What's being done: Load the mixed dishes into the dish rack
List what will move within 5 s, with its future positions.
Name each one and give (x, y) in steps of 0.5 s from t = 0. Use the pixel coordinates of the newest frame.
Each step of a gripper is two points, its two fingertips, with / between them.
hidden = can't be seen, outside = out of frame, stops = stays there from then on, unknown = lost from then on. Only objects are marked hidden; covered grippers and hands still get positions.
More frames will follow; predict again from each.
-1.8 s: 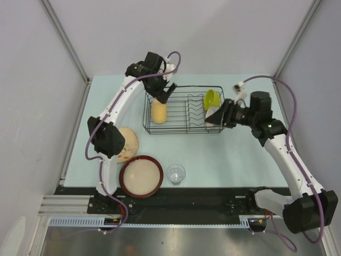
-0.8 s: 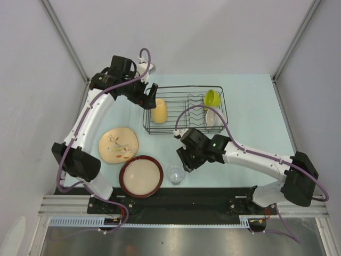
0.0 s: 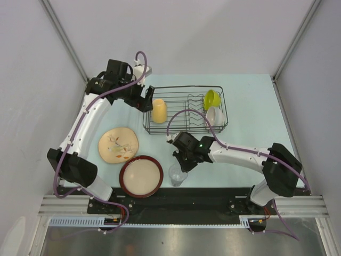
clear drinking glass: (177, 175) (189, 134) (180, 110) (177, 110) (172, 110) (169, 109) (163, 106) (157, 100) (152, 113) (153, 118) (155, 120)
yellow cup: (159, 111) (159, 111) (159, 111) (159, 111) (159, 111) (159, 111) (159, 111) (159, 111) (162, 112) (166, 114) (170, 116)
robot's left gripper: (137, 99)/(152, 108) (142, 85)/(154, 92) (156, 106)/(154, 102) (166, 111)/(163, 111) (170, 114)/(168, 114) (170, 113)/(169, 113) (166, 107)/(167, 107) (152, 99)/(161, 105) (148, 110)/(155, 121) (149, 117)/(154, 129) (151, 115)/(156, 130)
robot's right gripper: (184, 170)/(184, 170) (197, 132)/(197, 132) (185, 111)/(185, 111) (181, 111)/(181, 111) (174, 113)/(174, 113) (170, 113)/(170, 113) (179, 110)/(181, 113) (212, 106)/(215, 109) (216, 113)/(219, 116) (218, 115)/(220, 117) (218, 117)/(220, 119)

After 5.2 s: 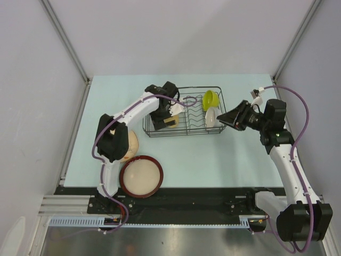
yellow cup: (171, 116) (171, 116) (171, 116) (171, 116) (172, 116) (171, 115) (167, 111) (161, 108) (158, 107) stops
robot's left gripper: (151, 114)/(156, 130) (151, 109)/(157, 125) (160, 92)/(168, 108) (166, 103)/(175, 117) (169, 107)/(177, 119) (170, 108)/(177, 117) (161, 102)/(169, 112) (157, 101)/(165, 110) (151, 99)/(161, 111) (146, 80)/(159, 93) (106, 139)/(118, 153)
robot's right gripper: (218, 117)/(220, 119) (218, 118)/(220, 120) (218, 119)/(220, 122) (218, 120)/(220, 122) (218, 120)/(220, 123) (219, 121)/(221, 123) (220, 121)/(221, 123) (220, 123)/(221, 125) (219, 123)/(221, 125) (212, 126)/(215, 128) (184, 156)/(188, 156)

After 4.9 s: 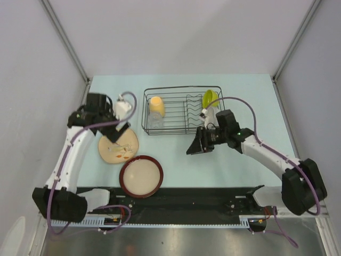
red-rimmed plate: (141, 177) (141, 177) (141, 177) (145, 177) (152, 177) (155, 177) (155, 177) (158, 177) (159, 177) (165, 176) (173, 161)
robot's left gripper: (104, 122)/(119, 136) (107, 151)/(117, 167) (106, 155)/(114, 172) (117, 154)/(119, 172) (132, 147)/(134, 165) (127, 146)/(129, 165) (131, 157)/(128, 175) (139, 156)/(135, 173) (141, 156)/(137, 174) (153, 146)/(152, 164) (138, 108)/(146, 127)
robot's right gripper: (187, 152)/(190, 153) (174, 164)/(178, 162) (166, 165)/(171, 163) (166, 166)/(171, 163) (172, 168)/(177, 165) (177, 175)/(182, 173) (174, 174)/(178, 172) (172, 174)/(177, 172) (176, 172)/(177, 172) (182, 167)/(182, 167) (193, 155)/(193, 155)

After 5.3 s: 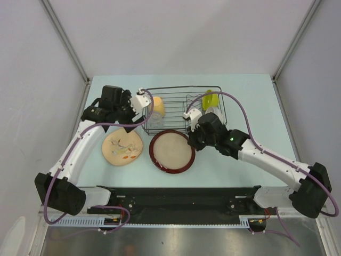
red-rimmed plate: (172, 151) (179, 123) (186, 94) (194, 86) (193, 85) (194, 84) (195, 83) (194, 85) (198, 89) (201, 91) (200, 92)
lime green bowl: (210, 100) hidden hidden (210, 100) (210, 100) (210, 100) (210, 100) (211, 100) (213, 103) (214, 106) (215, 107)
white bowl: (214, 117) (214, 117) (214, 117) (214, 117) (214, 117) (214, 117) (214, 117) (214, 117) (215, 120) (216, 123) (217, 124)
robot's left gripper: (126, 107)/(137, 124) (122, 107)/(134, 123) (118, 112)/(130, 126) (116, 114)/(128, 127) (116, 116)/(128, 129) (116, 116)/(128, 129) (116, 116)/(128, 129) (116, 116)/(128, 128) (115, 115)/(128, 128) (115, 116)/(128, 128) (131, 112)/(143, 124)
robot's right gripper: (189, 142)/(189, 142) (194, 116)/(195, 116) (199, 84)/(199, 84) (202, 77)/(202, 77) (201, 76)/(201, 76) (203, 75)/(203, 75) (204, 71)/(204, 71) (201, 74)/(201, 74) (206, 80)/(206, 80) (209, 82)/(209, 82) (207, 83)/(207, 83)

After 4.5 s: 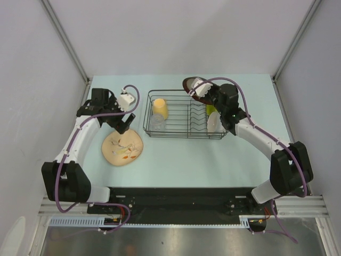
red-rimmed plate: (201, 91) (200, 93) (199, 94) (197, 99) (196, 101) (196, 100) stops
beige bird-patterned plate: (123, 147) (123, 147) (123, 147) (123, 147) (123, 147) (123, 147) (123, 147) (123, 147) (126, 150) (130, 154) (132, 156)
robot's left gripper: (115, 116)/(128, 128) (131, 112)/(143, 124) (135, 114)/(147, 124) (135, 114)/(147, 124) (132, 113)/(144, 123) (117, 116)/(131, 126) (97, 139)/(111, 147) (102, 140)/(115, 146) (106, 139)/(118, 143) (114, 141)/(118, 142) (119, 148)/(120, 148)
robot's right gripper: (209, 82)/(209, 82) (207, 83)/(207, 83) (207, 85)/(207, 85) (203, 91)/(203, 91) (202, 92)/(204, 90) (201, 89)/(214, 74) (193, 102)/(212, 89) (192, 120)/(210, 108) (181, 133)/(194, 122) (175, 149)/(182, 141) (165, 158)/(172, 150)

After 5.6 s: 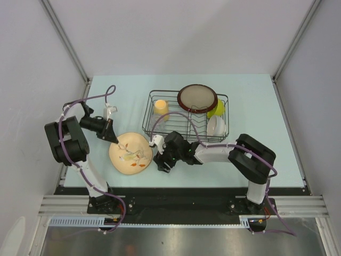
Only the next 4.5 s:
beige bird-patterned plate: (131, 154) (129, 152) (128, 151) (128, 150) (128, 151) (128, 152) (128, 150) (128, 148) (118, 139) (131, 122)
robot's left gripper: (118, 142)/(118, 142) (118, 141)/(118, 141) (117, 139)/(119, 140) (119, 139)/(120, 141) (125, 136)/(128, 140) (125, 137)/(126, 139) (124, 136)/(125, 137) (123, 132)/(123, 132) (112, 122)/(112, 122) (128, 99)/(128, 99)
robot's right gripper: (159, 169)/(163, 159) (147, 165)/(152, 155) (146, 164)/(150, 154) (146, 164)/(150, 154) (146, 164)/(150, 155) (146, 165)/(150, 155) (147, 164)/(151, 155) (146, 150)/(152, 138) (158, 128)/(167, 116) (176, 111)/(188, 101)

